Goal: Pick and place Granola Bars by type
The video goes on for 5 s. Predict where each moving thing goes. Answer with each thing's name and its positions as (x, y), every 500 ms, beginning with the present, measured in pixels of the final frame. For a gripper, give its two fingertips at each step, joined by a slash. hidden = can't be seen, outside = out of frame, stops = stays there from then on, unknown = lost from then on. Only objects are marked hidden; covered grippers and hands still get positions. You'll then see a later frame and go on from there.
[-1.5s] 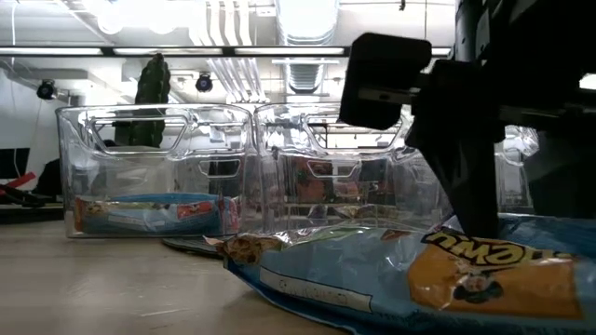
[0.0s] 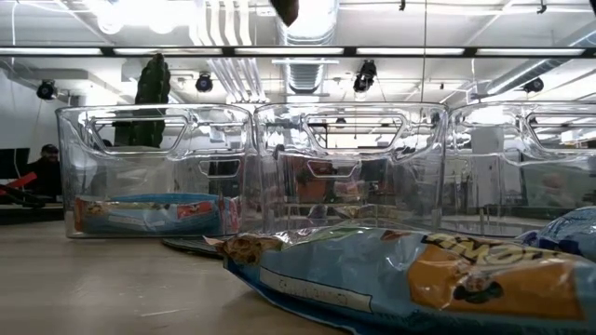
blue granola bar with red ends: (284, 5) (232, 90) (179, 175) (158, 209) stops
robot's right gripper: outside (184, 79)/(184, 80) (187, 87)/(188, 93) outside outside outside outside outside outside outside outside

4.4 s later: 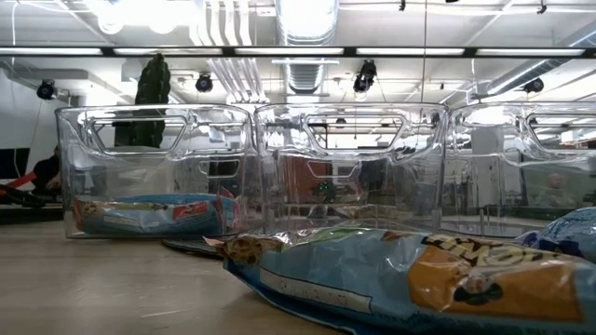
robot's left gripper: outside outside outside outside (225, 14)/(225, 14) (248, 6)/(248, 6) (279, 34)/(280, 32) (293, 70)/(299, 63) (301, 128)/(314, 121) (302, 160)/(319, 154) (306, 184)/(324, 179)
robot's right gripper: outside outside (399, 13)/(401, 16) (402, 7)/(410, 16) (392, 2)/(399, 11) outside outside outside outside outside outside

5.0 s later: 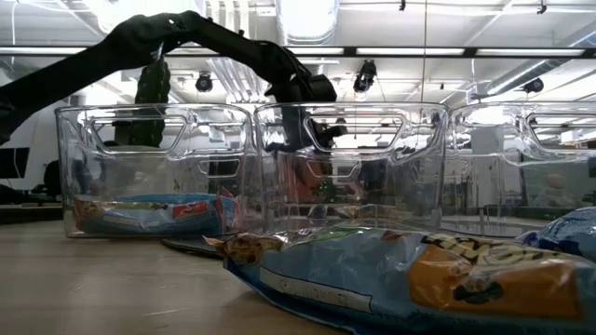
robot's left gripper: (306, 184)/(324, 179) (312, 203)/(331, 197) (305, 202)/(324, 196) (300, 199)/(318, 194) (298, 192)/(315, 187) (297, 194)/(314, 189) (303, 203)/(321, 197) (306, 204)/(324, 199) (310, 206)/(325, 202) (312, 215)/(328, 211) (315, 217)/(327, 214)

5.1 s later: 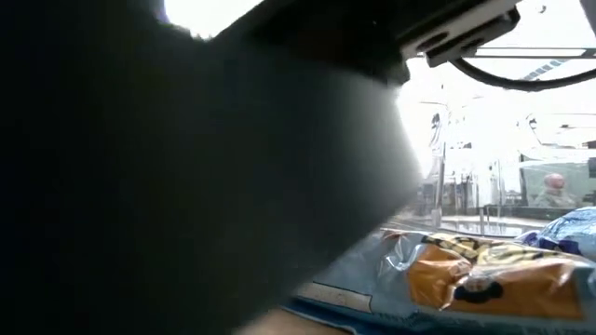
blue and purple granola bar: hidden (333, 201) (324, 147) (324, 108) (323, 69) (333, 135) (333, 177) (332, 211) stops
robot's left gripper: (317, 216)/(328, 213) (329, 199)/(333, 197) (324, 135)/(328, 131) (313, 48)/(316, 43) (344, 70)/(345, 66) (354, 147)/(354, 145) (353, 154)/(352, 152) (343, 145)/(343, 143) (345, 33)/(345, 33) outside outside

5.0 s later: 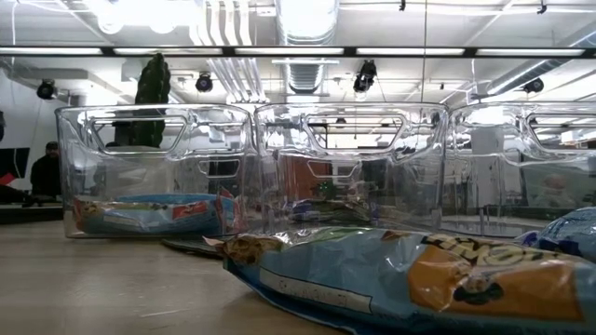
blue and purple granola bar: (371, 213) (371, 213) (371, 213) (371, 213) (371, 213) (371, 213) (371, 213) (371, 213) (371, 213) (371, 213) (361, 155)
robot's right gripper: outside outside outside (377, 46)/(386, 58) (368, 127)/(380, 133) (370, 184)/(380, 186) (375, 216)/(384, 217) (381, 220)/(390, 218) (382, 226)/(391, 225) (384, 228)/(387, 228) (376, 184)/(378, 185)

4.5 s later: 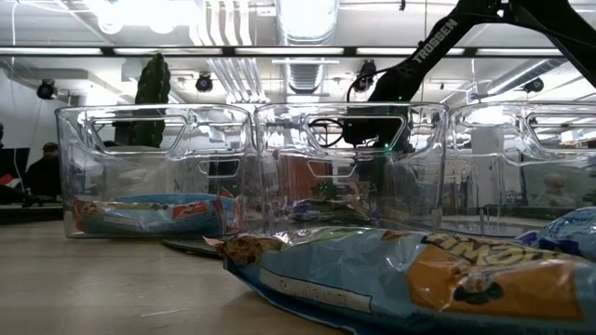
blue and purple granola bar: (371, 213) (361, 155) (352, 96) (341, 85) (328, 144) (337, 210) stops
robot's right gripper: (384, 228)/(387, 228) (376, 184)/(378, 185) (361, 96)/(361, 99) (338, 111)/(338, 114) (336, 166)/(335, 168) (334, 151)/(333, 159) (320, 13)/(319, 24) outside outside outside outside

